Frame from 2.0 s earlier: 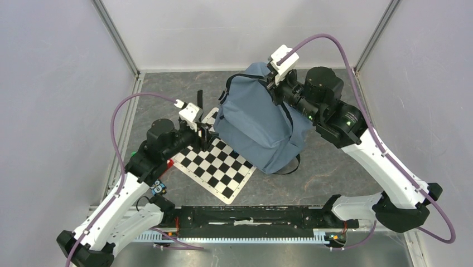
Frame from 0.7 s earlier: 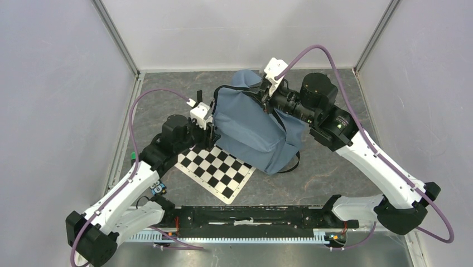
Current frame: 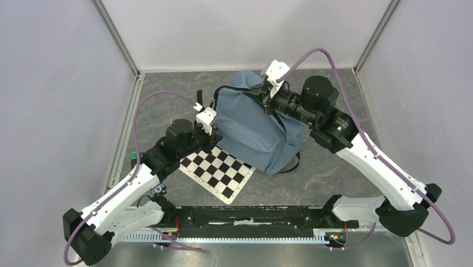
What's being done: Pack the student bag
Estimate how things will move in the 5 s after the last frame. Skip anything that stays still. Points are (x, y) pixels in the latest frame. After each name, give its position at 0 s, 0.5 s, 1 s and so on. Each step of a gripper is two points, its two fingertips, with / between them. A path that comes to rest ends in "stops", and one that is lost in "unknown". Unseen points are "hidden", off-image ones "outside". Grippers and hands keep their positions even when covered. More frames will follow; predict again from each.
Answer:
robot's left gripper: (222, 136)/(222, 136) (202, 128)/(219, 139) (213, 124)/(224, 136) (218, 127)/(219, 129) (221, 130)/(221, 130) (225, 135)/(225, 135) (233, 138)/(233, 138) (247, 146)/(247, 146) (272, 159)/(272, 159) (276, 160)/(281, 164) (233, 148)/(250, 151)
robot's right gripper: (244, 89)/(244, 89) (245, 90)/(245, 90) (249, 92)/(249, 92) (249, 92)/(249, 92) (249, 93)/(249, 93) (248, 93)/(248, 93) (246, 91)/(246, 91) (248, 84)/(248, 84) (248, 81)/(248, 81) (250, 80)/(250, 80) (255, 81)/(256, 81)

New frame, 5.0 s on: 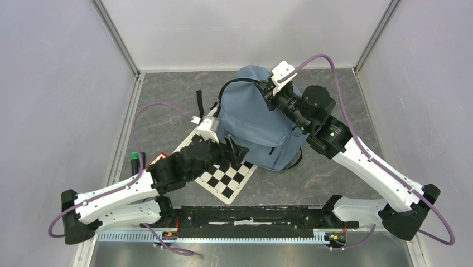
robot's left gripper: (232, 146)/(248, 149) (234, 136)/(245, 132) (238, 128)/(238, 128) (236, 130)/(236, 130) (234, 131)/(234, 131) (229, 134)/(234, 132) (227, 141)/(239, 136) (231, 149)/(245, 145) (238, 147)/(238, 147) (237, 152)/(237, 152) (234, 152)/(234, 152)
robot's right gripper: (255, 81)/(256, 81) (256, 81)/(256, 81) (259, 98)/(279, 78) (253, 127)/(266, 103) (253, 140)/(262, 123) (251, 141)/(260, 127) (251, 143)/(258, 130) (250, 143)/(258, 130) (251, 137)/(258, 127) (251, 127)/(258, 120) (249, 127)/(258, 118)

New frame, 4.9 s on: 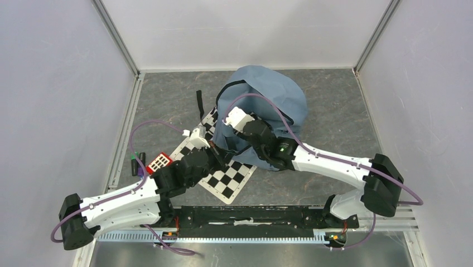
robot's left gripper: (234, 152)/(234, 152) (232, 154)/(232, 154) (231, 153)/(231, 153) (215, 145)/(234, 144) (178, 127)/(198, 121) (142, 157)/(155, 140) (140, 181)/(145, 161) (139, 190)/(143, 172) (144, 186)/(144, 180) (144, 179)/(145, 177) (147, 149)/(148, 147)
robot's right gripper: (250, 126)/(258, 118) (243, 141)/(255, 120) (263, 105)/(286, 83) (272, 100)/(272, 100) (272, 101)/(272, 101) (271, 103)/(271, 103) (271, 103)/(271, 103) (269, 104)/(269, 104) stops

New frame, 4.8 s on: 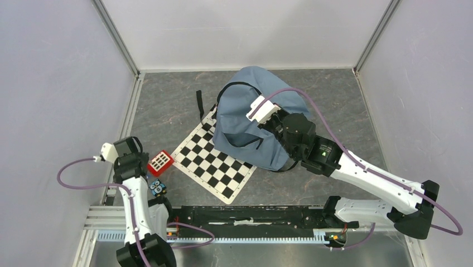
small orange eraser: hidden (213, 134) (222, 134) (236, 134) hidden hidden hidden hidden hidden hidden hidden
robot's left gripper: (141, 161)/(142, 159) (189, 128)/(191, 128) (229, 127)/(231, 126) (233, 128)/(235, 128) (228, 130)/(240, 130) (185, 117)/(205, 114) (146, 160)/(158, 143) (136, 179)/(142, 160) (141, 188)/(144, 171) (142, 187)/(144, 172) (142, 176)/(142, 174)

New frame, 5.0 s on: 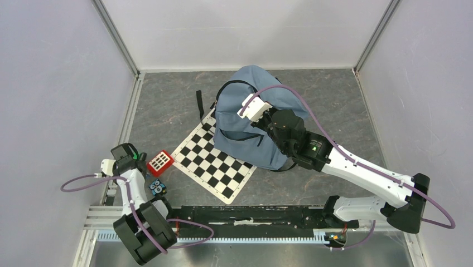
small pale blue eraser: hidden hidden hidden hidden (211, 124) (230, 127) hidden hidden hidden hidden hidden
robot's left gripper: (142, 175)/(142, 173) (144, 172)/(144, 172) (146, 174)/(146, 173) (149, 157)/(149, 157) (200, 118)/(200, 118) (229, 129)/(229, 129) (228, 127)/(234, 131) (202, 112)/(220, 119) (142, 134)/(158, 123) (116, 165)/(129, 149) (129, 170)/(142, 155)

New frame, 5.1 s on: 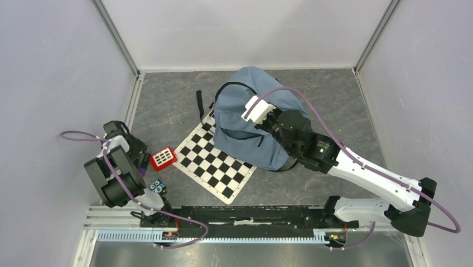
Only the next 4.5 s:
green-capped highlighter: hidden hidden (146, 152) (176, 129) (218, 119) (233, 124) (235, 127) (234, 134) stops
robot's left gripper: (130, 169)/(143, 154) (134, 164)/(139, 158) (138, 153)/(142, 149) (177, 116)/(182, 115) (226, 120)/(230, 123) (237, 120)/(240, 125) (237, 125)/(240, 129) (224, 121)/(238, 135) (167, 133)/(185, 126) (132, 166)/(142, 150)

